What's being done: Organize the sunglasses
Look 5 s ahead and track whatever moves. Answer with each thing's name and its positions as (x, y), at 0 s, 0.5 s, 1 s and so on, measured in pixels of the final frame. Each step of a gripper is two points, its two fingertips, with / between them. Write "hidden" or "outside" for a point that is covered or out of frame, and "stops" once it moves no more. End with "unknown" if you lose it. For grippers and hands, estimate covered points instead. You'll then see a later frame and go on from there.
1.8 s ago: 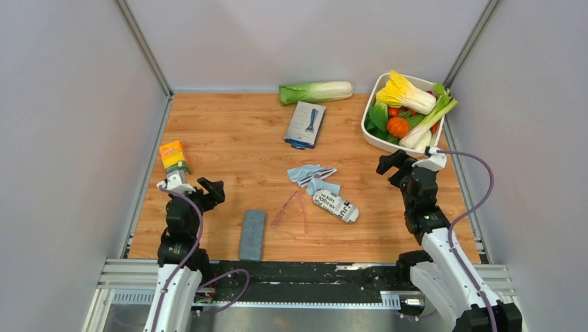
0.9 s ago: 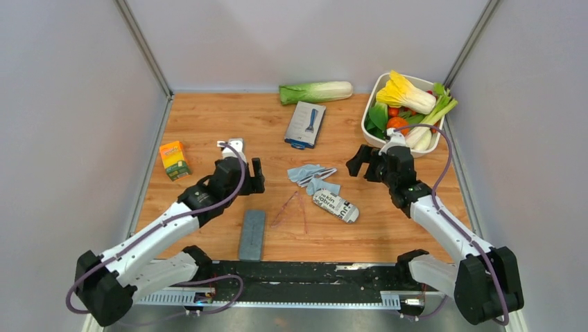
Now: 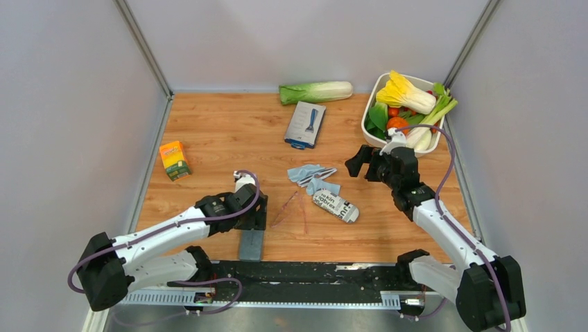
grey glasses case with green lining: (252, 235) (252, 235) (252, 235) (263, 209) (275, 183) (291, 162) (298, 152) stops
robot's left gripper: (241, 220)/(263, 222) (242, 226)/(264, 228) (245, 227)/(263, 228) (241, 204)/(259, 203) (266, 177)/(279, 174) (291, 149)/(296, 146) (295, 144)/(297, 141) stops
robot's right gripper: (346, 163)/(368, 164) (345, 163)/(368, 165) (345, 165)/(367, 167) (336, 170)/(356, 169) (319, 170)/(329, 165) (305, 166)/(310, 161) (304, 161)/(305, 158) (303, 160)/(302, 158) (300, 160)/(300, 159) stops

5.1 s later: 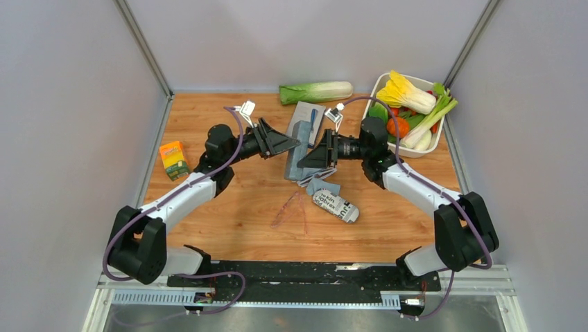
robot's left gripper: (295, 144)/(300, 141) (298, 138)/(297, 132) (300, 135)/(298, 130) (297, 139)/(299, 134) (294, 135)/(296, 130) (294, 134)/(295, 128) (293, 135)/(293, 129) (295, 141)/(297, 135) (293, 143)/(296, 138) (297, 145)/(301, 140) (300, 145)/(303, 139)
robot's right gripper: (298, 163)/(300, 162) (302, 155)/(302, 154) (300, 154)/(301, 154) (303, 145)/(306, 146) (296, 152)/(297, 153) (293, 156)/(294, 157) (293, 156)/(293, 157) (298, 162)/(299, 163) (304, 160)/(306, 160) stops

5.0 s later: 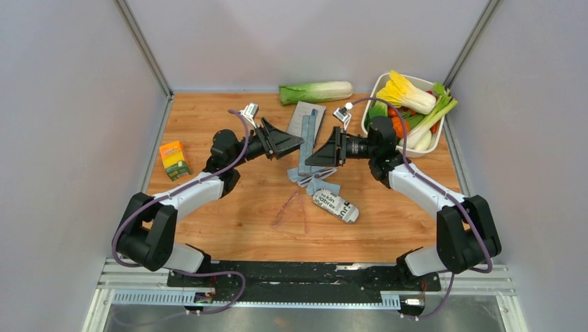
grey glasses case with green lining: (307, 146) (308, 147) (309, 149) (307, 151) (304, 151) (305, 152) (307, 154) (298, 160) (283, 171) (266, 173) (257, 174)
robot's left gripper: (301, 145)/(303, 139) (302, 146)/(304, 140) (301, 145)/(304, 139) (298, 145)/(302, 140) (298, 144)/(302, 140) (300, 148)/(304, 143) (302, 145)/(303, 144) (287, 145)/(295, 141) (259, 166)/(273, 163) (250, 171)/(266, 167) (203, 176)/(218, 164)
robot's right gripper: (305, 162)/(307, 162) (305, 163)/(306, 164) (306, 166)/(308, 166) (304, 168)/(307, 169) (301, 168)/(304, 168) (300, 169)/(303, 169) (300, 168)/(303, 169) (301, 163)/(308, 163) (281, 183)/(290, 182) (275, 179)/(287, 176) (246, 164)/(270, 159)

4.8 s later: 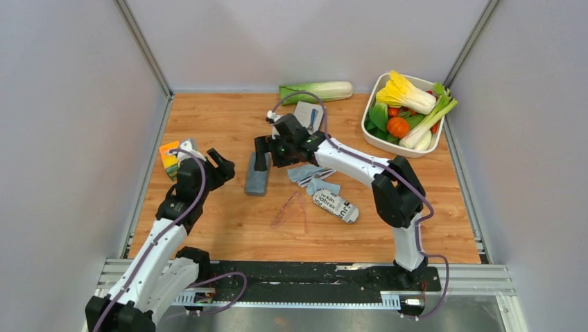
grey glasses case with green lining: (257, 174) (257, 174) (257, 174) (257, 174) (259, 176) (277, 174) (287, 150) (285, 148) stops
robot's left gripper: (216, 172)/(232, 163) (197, 180)/(211, 167) (195, 182)/(209, 169) (195, 182)/(209, 169) (196, 183)/(210, 170) (216, 180)/(234, 171) (255, 165)/(266, 161) (272, 154)/(277, 151) (278, 152)/(283, 149) (282, 147)/(284, 146) (282, 146)/(282, 146)
robot's right gripper: (257, 168)/(278, 164) (255, 166)/(279, 163) (251, 163)/(276, 163) (247, 163)/(271, 164) (252, 164)/(269, 163) (269, 163)/(286, 163) (281, 136)/(292, 138) (278, 132)/(284, 133) (279, 134)/(282, 136) (280, 132)/(281, 135) (283, 129)/(280, 132)

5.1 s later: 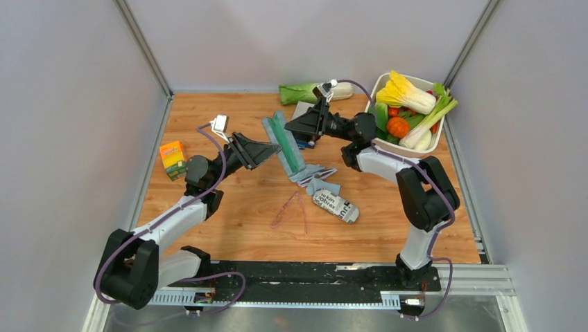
grey glasses case with green lining: (284, 144) (283, 128) (282, 115) (282, 109) (283, 104) (285, 108) (281, 122) (282, 144) (287, 159) (285, 160) (275, 160)
robot's left gripper: (281, 145)/(281, 145) (280, 134)/(279, 132) (278, 114)/(276, 113) (277, 113)/(274, 110) (277, 107)/(273, 104) (278, 111)/(272, 113) (269, 124)/(276, 121) (273, 151)/(282, 146) (275, 161)/(283, 155) (274, 161)/(280, 156) (264, 162)/(272, 156)
robot's right gripper: (284, 125)/(279, 131) (284, 108)/(276, 119) (287, 89)/(275, 99) (286, 88)/(275, 99) (293, 78)/(276, 92) (310, 91)/(298, 110) (338, 112)/(333, 123) (328, 143)/(338, 147) (292, 169)/(307, 168) (289, 163)/(293, 162) (286, 161)/(286, 161)

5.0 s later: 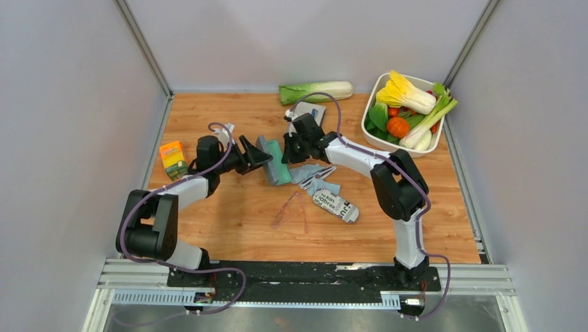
grey glasses case with green lining: (274, 160) (287, 160) (278, 159) (267, 158) (260, 157) (260, 157) (260, 157) (260, 156) (257, 156) (248, 166) (245, 183)
white case with black lettering: (335, 205) (335, 205) (335, 205) (335, 205) (335, 205) (335, 205) (335, 205) (335, 206) (334, 207) (343, 201) (361, 191)
robot's left gripper: (262, 162)/(270, 156) (250, 165)/(259, 158) (239, 165)/(251, 157) (235, 168)/(248, 161) (235, 168)/(249, 162) (234, 167)/(250, 161) (236, 173)/(251, 166) (245, 161)/(253, 157) (244, 153)/(246, 152) (232, 161)/(234, 161) (230, 182)/(232, 181)
robot's right gripper: (285, 160)/(285, 160) (297, 161)/(297, 161) (281, 155)/(283, 155) (281, 155)/(293, 154) (314, 161)/(330, 159) (330, 166)/(344, 165) (332, 184)/(346, 182) (321, 208)/(344, 200) (317, 208)/(340, 198) (330, 201)/(347, 196) (338, 181)/(364, 180)

